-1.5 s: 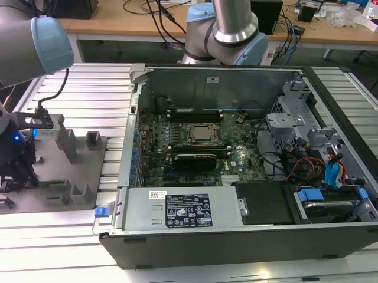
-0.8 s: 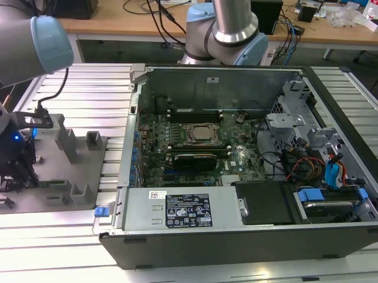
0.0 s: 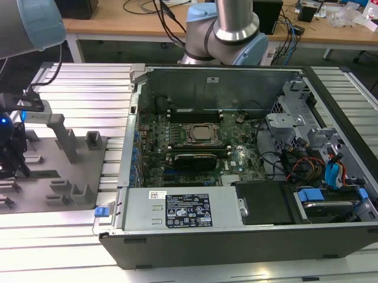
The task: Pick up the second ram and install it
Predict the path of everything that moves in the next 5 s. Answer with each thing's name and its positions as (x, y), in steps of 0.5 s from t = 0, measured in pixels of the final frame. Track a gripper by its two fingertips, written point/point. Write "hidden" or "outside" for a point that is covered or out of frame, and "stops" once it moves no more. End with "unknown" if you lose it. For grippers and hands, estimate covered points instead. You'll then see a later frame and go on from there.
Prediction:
green RAM stick: (25, 175) (22, 171) (19, 168) (17, 164) (14, 161) (11, 156) (8, 150) (4, 134) (3, 116) (4, 97) (0, 85)
black two-finger gripper: (24, 176)/(25, 173) (21, 172)/(22, 169) (18, 169)/(19, 166) (15, 165)/(17, 162) (12, 162)/(14, 159) (9, 157)/(10, 154) (5, 152)/(7, 149) (2, 136)/(4, 133) (2, 118)/(4, 115) (4, 98)/(5, 96) (0, 87)/(0, 84)

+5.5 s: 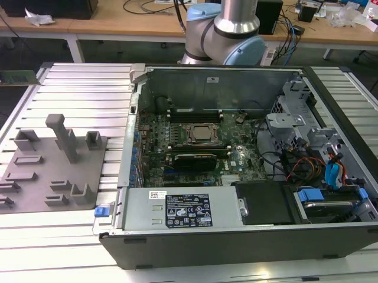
green RAM stick: (0, 78) (2, 78) (11, 78) (31, 78) (50, 78) (71, 78) (97, 78) (121, 79) (144, 79) (162, 82) (179, 86)
black two-finger gripper: (0, 80)/(0, 77) (2, 80)/(3, 77) (11, 80)/(13, 77) (30, 80)/(32, 77) (49, 80)/(51, 77) (71, 80)/(72, 77) (97, 80)/(98, 77) (121, 80)/(122, 77) (145, 80)/(145, 77) (163, 83)/(164, 80) (180, 87)/(180, 85)

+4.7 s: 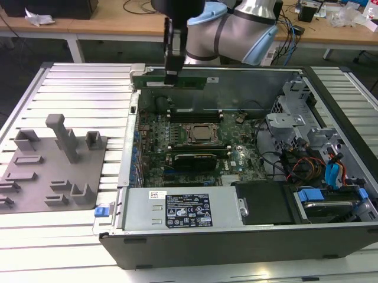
green RAM stick: (169, 83) (185, 89) (196, 94) (202, 97) (207, 100) (213, 103) (218, 106) (217, 108) (216, 111) (216, 114) (215, 117)
black two-finger gripper: (171, 84)/(171, 81) (186, 90)/(186, 87) (198, 95)/(198, 92) (203, 98)/(203, 95) (208, 101)/(208, 98) (214, 104)/(214, 101) (219, 107)/(219, 104) (218, 110)/(218, 107) (218, 113)/(218, 110) (217, 116)/(217, 113) (216, 119)/(216, 116)

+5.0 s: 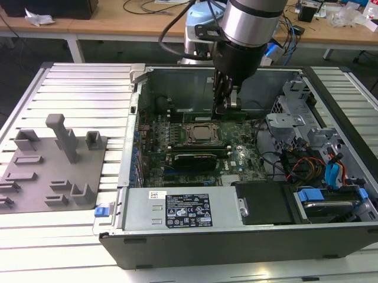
green RAM stick: (215, 117) (215, 119) (215, 120) (214, 122) (212, 125) (210, 127) (210, 128) (208, 130) (207, 132) (204, 136) (203, 140)
black two-finger gripper: (216, 119)/(216, 116) (216, 120)/(216, 117) (216, 122)/(216, 119) (216, 124)/(216, 121) (213, 127)/(213, 124) (212, 128)/(212, 125) (211, 129)/(211, 126) (209, 131)/(209, 128) (208, 133)/(208, 130) (206, 137)/(206, 134) (203, 141)/(203, 138)

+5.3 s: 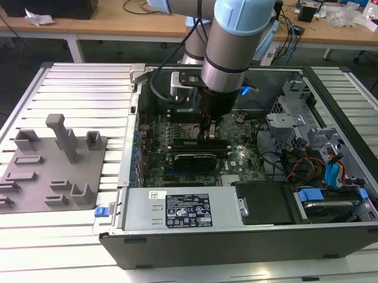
black two-finger gripper: (201, 143)/(201, 140) (201, 145)/(201, 142) (201, 145)/(201, 142) (201, 146)/(201, 143) (201, 146)/(201, 143) (201, 146)/(201, 143) (201, 147)/(201, 143) (201, 147)/(201, 143) (202, 141)/(202, 137) (203, 133)/(203, 129) (204, 129)/(204, 125)

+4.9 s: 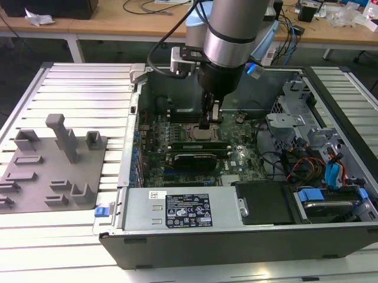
black two-finger gripper: (204, 129)/(204, 125) (204, 129)/(204, 126) (204, 129)/(204, 126) (205, 129)/(205, 127) (213, 133)/(213, 131) (222, 138)/(222, 136) (223, 142)/(223, 140) (223, 144)/(223, 142) (214, 144)/(214, 142) (202, 143)/(202, 142) (192, 144)/(192, 142)

